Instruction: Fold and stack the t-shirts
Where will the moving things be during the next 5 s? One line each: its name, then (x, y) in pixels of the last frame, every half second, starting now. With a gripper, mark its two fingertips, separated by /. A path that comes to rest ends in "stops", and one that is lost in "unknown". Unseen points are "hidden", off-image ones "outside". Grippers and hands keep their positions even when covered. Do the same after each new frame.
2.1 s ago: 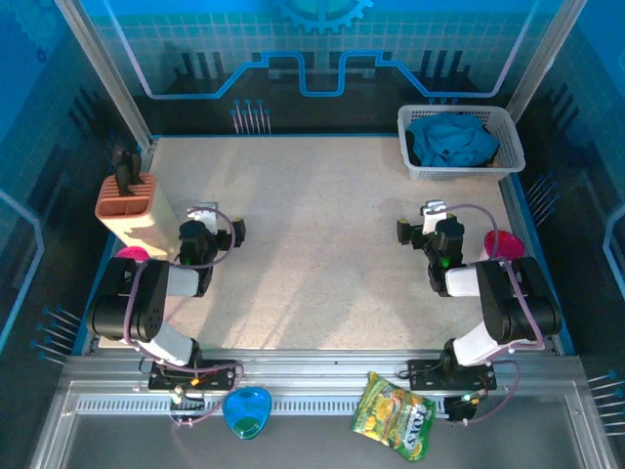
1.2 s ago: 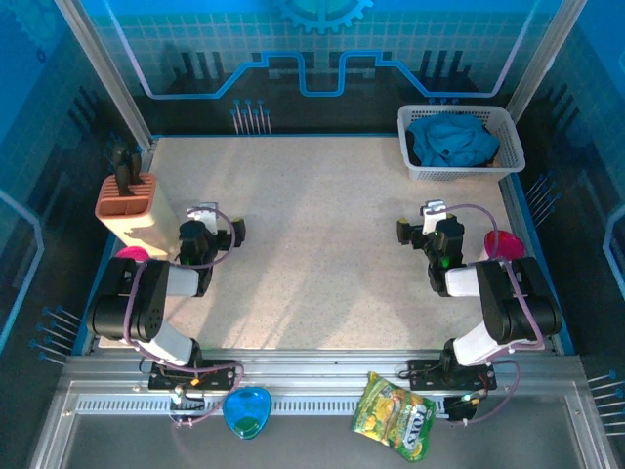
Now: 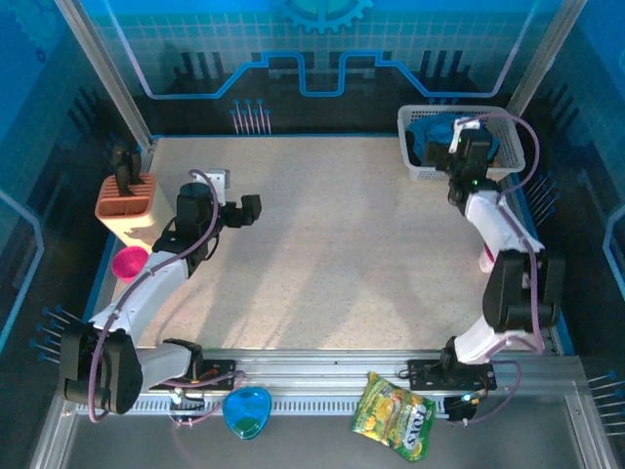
blue t-shirt: (452, 140) (451, 140) (450, 140) (441, 133) (392, 153) (382, 178) (380, 203) (373, 214) (365, 220) (363, 222) (342, 231)
robot's left gripper: (221, 196)/(255, 197) (225, 201)/(258, 203) (225, 207)/(258, 210) (220, 196)/(256, 198) (228, 201)/(265, 205) (227, 195)/(266, 200) (251, 212)/(288, 222) (273, 228)/(307, 237) (303, 261)/(325, 267) (323, 265)/(323, 265) (314, 254)/(315, 254)
robot's right gripper: (433, 146)/(467, 149) (443, 139)/(474, 144) (449, 145)/(456, 146) (460, 108)/(461, 108) (399, 123)/(400, 123) (354, 200)/(354, 200) (324, 263)/(324, 263) (326, 256)/(352, 258) (400, 224)/(426, 233) (409, 203)/(415, 206) (369, 199)/(369, 199)

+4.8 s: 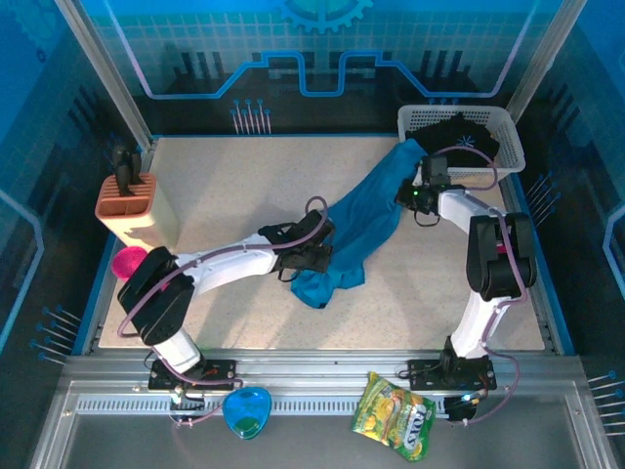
blue t-shirt: (360, 225) (314, 241) (289, 249) (314, 248) (330, 249) (336, 249) (336, 249) (336, 246) (336, 241) (345, 233) (352, 226)
robot's left gripper: (320, 258)/(321, 258) (298, 243)/(298, 243) (276, 224)/(276, 224) (356, 232)/(357, 232) (364, 218)/(396, 231) (275, 224)/(308, 225) (283, 237)/(309, 235) (301, 234)/(301, 234) (272, 199)/(273, 199) (291, 179)/(322, 186) (271, 213)/(302, 217)
robot's right gripper: (399, 197)/(400, 197) (316, 194)/(316, 194) (317, 210)/(341, 211) (397, 233)/(427, 236) (404, 264)/(435, 264) (367, 266)/(394, 261) (365, 262)/(381, 260) (375, 261)/(376, 261) (429, 240)/(430, 241) (424, 220)/(426, 220) (380, 233)/(405, 231)

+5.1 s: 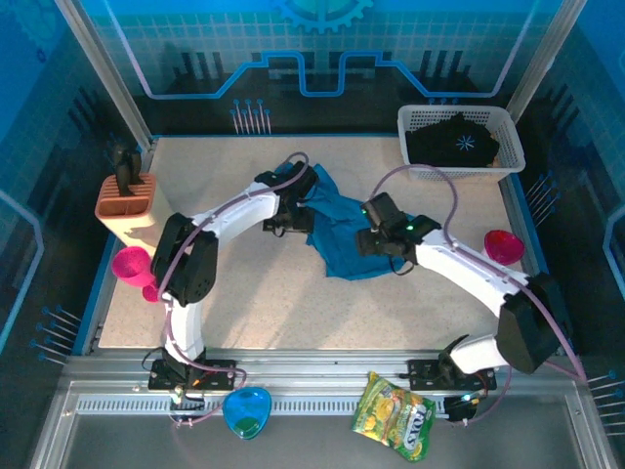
blue t-shirt: (352, 226) (352, 226) (351, 229) (349, 236) (351, 246) (355, 248) stops
robot's left gripper: (277, 227)/(304, 229) (300, 237)/(322, 234) (308, 237)/(309, 237) (304, 251)/(304, 251) (313, 277)/(313, 277) (334, 283)/(334, 283) (321, 260)/(352, 269) (241, 266)/(267, 260) (250, 260)/(269, 251) (241, 264)/(260, 253) (252, 254)/(260, 250)
robot's right gripper: (364, 242)/(386, 239) (344, 254)/(357, 252) (348, 258)/(352, 258) (366, 236)/(366, 236) (362, 168)/(363, 168) (343, 151)/(344, 151) (334, 167)/(358, 165) (363, 227)/(382, 227) (367, 262)/(381, 263) (367, 260)/(379, 261) (372, 267)/(379, 268)

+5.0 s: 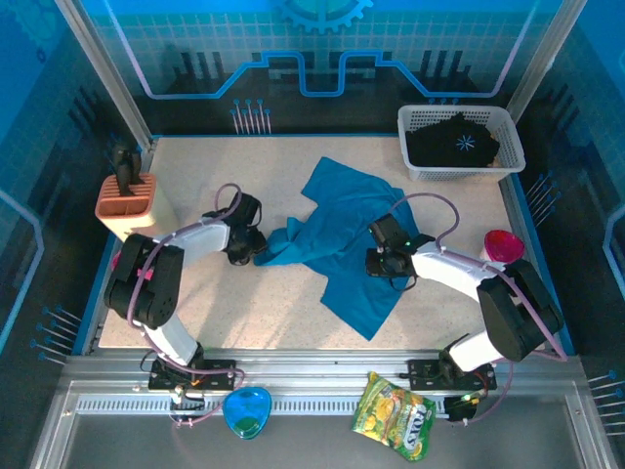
blue t-shirt: (356, 244) (352, 237) (344, 236) (345, 235) (345, 234) (345, 234) (345, 234) (345, 234) (352, 233) (349, 239) (343, 247)
robot's left gripper: (252, 255)/(260, 250) (260, 213)/(261, 213) (236, 187)/(236, 187) (243, 174)/(262, 160) (269, 207)/(287, 199) (296, 268)/(316, 260) (298, 268)/(314, 263) (300, 266)/(300, 266) (275, 247)/(276, 247) (237, 263)/(237, 263) (222, 265)/(247, 263)
robot's right gripper: (372, 267)/(379, 267) (375, 270)/(376, 270) (388, 280)/(389, 280) (406, 281)/(406, 281) (404, 274)/(405, 275) (402, 274)/(403, 274) (403, 276)/(403, 276) (402, 278)/(403, 278) (417, 276)/(417, 277) (426, 276)/(426, 276) (420, 271)/(429, 275)

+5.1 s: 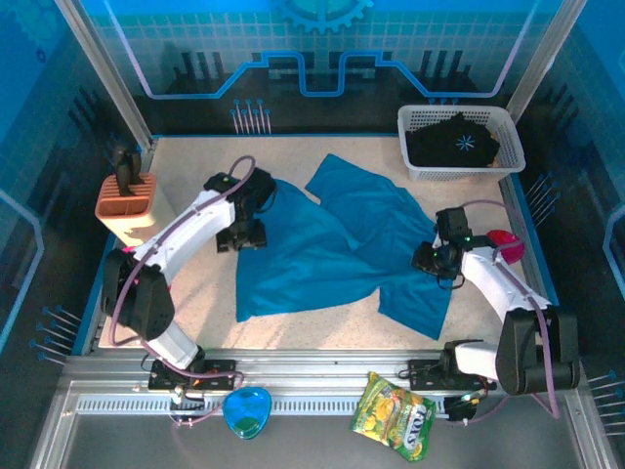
blue t-shirt: (342, 248) (342, 248) (333, 249) (320, 250) (320, 250) (319, 250) (316, 242) (312, 232) stops
robot's left gripper: (230, 250)/(254, 248) (270, 220)/(284, 217) (227, 235)/(241, 230) (221, 235)/(235, 229) (220, 235)/(235, 230) (220, 235)/(235, 230) (217, 232)/(232, 227) (216, 217)/(231, 212) (222, 201)/(236, 197) (221, 195)/(246, 189) (228, 178)/(261, 172)
robot's right gripper: (417, 263)/(429, 268) (406, 234)/(414, 237) (398, 242)/(403, 246) (395, 248)/(400, 251) (347, 174)/(351, 174) (331, 186)/(332, 186) (339, 172)/(340, 172) (366, 162)/(366, 162) (383, 179)/(383, 179) (371, 148)/(372, 149) (385, 164)/(396, 167)

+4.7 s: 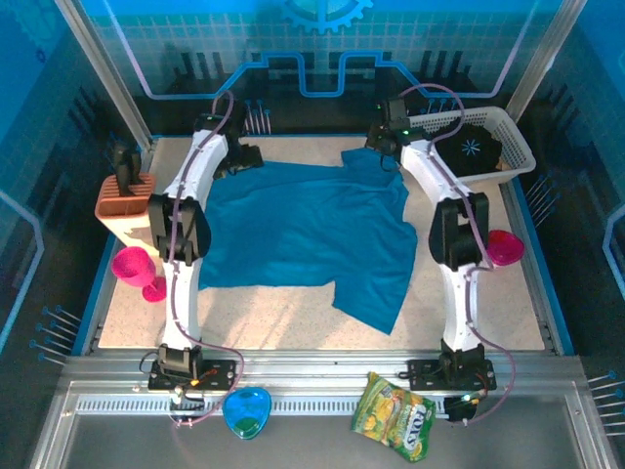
blue t-shirt: (311, 229) (311, 229) (311, 229) (314, 228) (322, 226) (320, 230) (318, 226) (317, 225) (320, 229) (325, 239) (328, 244)
robot's left gripper: (225, 175)/(254, 168) (224, 214)/(250, 209) (229, 241)/(248, 236) (232, 250)/(250, 245) (250, 253)/(250, 253) (244, 256)/(244, 256) (230, 239)/(246, 237) (230, 202)/(252, 201) (244, 211)/(262, 210) (257, 235)/(276, 233) (254, 213)/(277, 210)
robot's right gripper: (374, 140)/(378, 141) (389, 213)/(400, 215) (388, 262)/(402, 265) (392, 265)/(395, 265) (413, 255)/(414, 255) (413, 257)/(414, 258) (403, 247)/(414, 250) (390, 207)/(403, 209) (376, 204)/(384, 204) (390, 221)/(394, 221) (392, 226)/(400, 226)

